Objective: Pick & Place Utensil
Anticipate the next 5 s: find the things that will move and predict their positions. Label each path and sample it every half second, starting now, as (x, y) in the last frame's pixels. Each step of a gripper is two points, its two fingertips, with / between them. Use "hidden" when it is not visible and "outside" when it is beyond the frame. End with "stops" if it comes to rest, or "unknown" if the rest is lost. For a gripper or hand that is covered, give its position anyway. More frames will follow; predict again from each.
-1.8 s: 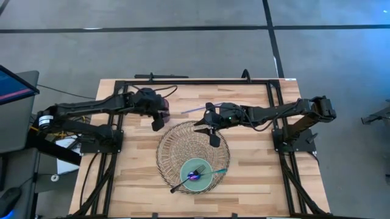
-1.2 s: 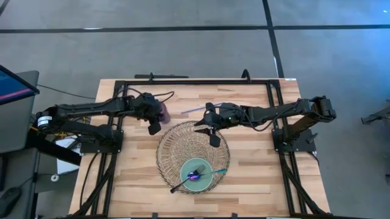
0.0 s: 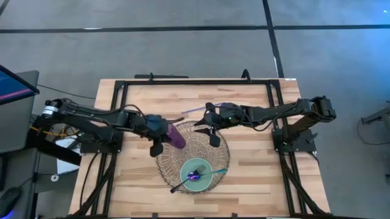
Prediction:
robot's left gripper: (171, 140)/(171, 141) (172, 141)/(172, 142) (177, 139)/(177, 141) (176, 138)/(175, 140) (171, 139)/(171, 139) (166, 140)/(166, 141) (168, 139)/(168, 141) (172, 139)/(171, 141) (173, 140)/(173, 142) (177, 139)/(177, 141) (181, 143)/(180, 145)

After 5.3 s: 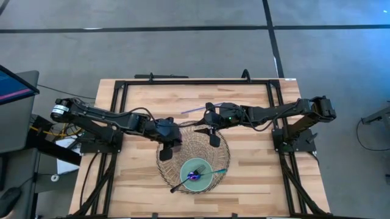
purple straw: (203, 108) (203, 108) (203, 108) (203, 108) (203, 108) (204, 109) (204, 106) (204, 104) (209, 113) (211, 116) (211, 113)
robot's left gripper: (182, 142)/(182, 144) (185, 130)/(185, 132) (184, 116)/(185, 119) (170, 110)/(170, 113) (172, 115)/(172, 117) (176, 120)/(177, 123) (176, 121)/(177, 123) (176, 129)/(176, 132) (175, 129)/(175, 130) (192, 123)/(192, 124) (204, 114)/(203, 118)
robot's right gripper: (194, 131)/(194, 126) (196, 125)/(196, 120) (210, 109)/(211, 105) (213, 109)/(215, 106) (208, 110)/(211, 104) (209, 110)/(209, 110) (207, 116)/(207, 116) (217, 106)/(217, 106) (216, 114)/(216, 114) stops

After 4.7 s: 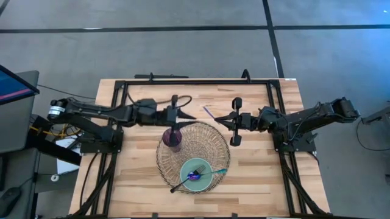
purple straw: (211, 116) (210, 111) (209, 116) (208, 116) (206, 117) (206, 116) (194, 121) (180, 128) (165, 134) (163, 137) (164, 139)
robot's left gripper: (196, 119)/(196, 122) (206, 113)/(206, 117) (206, 111)/(206, 115) (206, 114)/(206, 118) (206, 114)/(206, 118) (206, 113)/(206, 115) (206, 119)/(206, 119) (181, 128)/(181, 129) (158, 129)/(158, 129) (171, 135)/(171, 137) (175, 134)/(176, 141)

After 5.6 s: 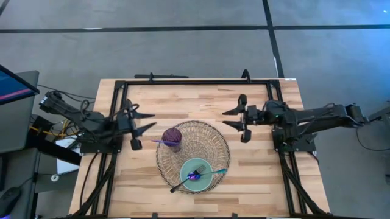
robot's left gripper: (156, 115)/(157, 122) (151, 119)/(151, 120) (138, 125)/(138, 125) (148, 135)/(148, 135) (152, 131)/(152, 131) (154, 123)/(154, 124) stops
robot's right gripper: (222, 121)/(221, 114) (239, 115)/(239, 114) (247, 112)/(247, 112) (251, 117)/(251, 116) (252, 112)/(252, 112) (253, 109)/(253, 109) (249, 112)/(249, 112) (244, 117)/(244, 117) stops

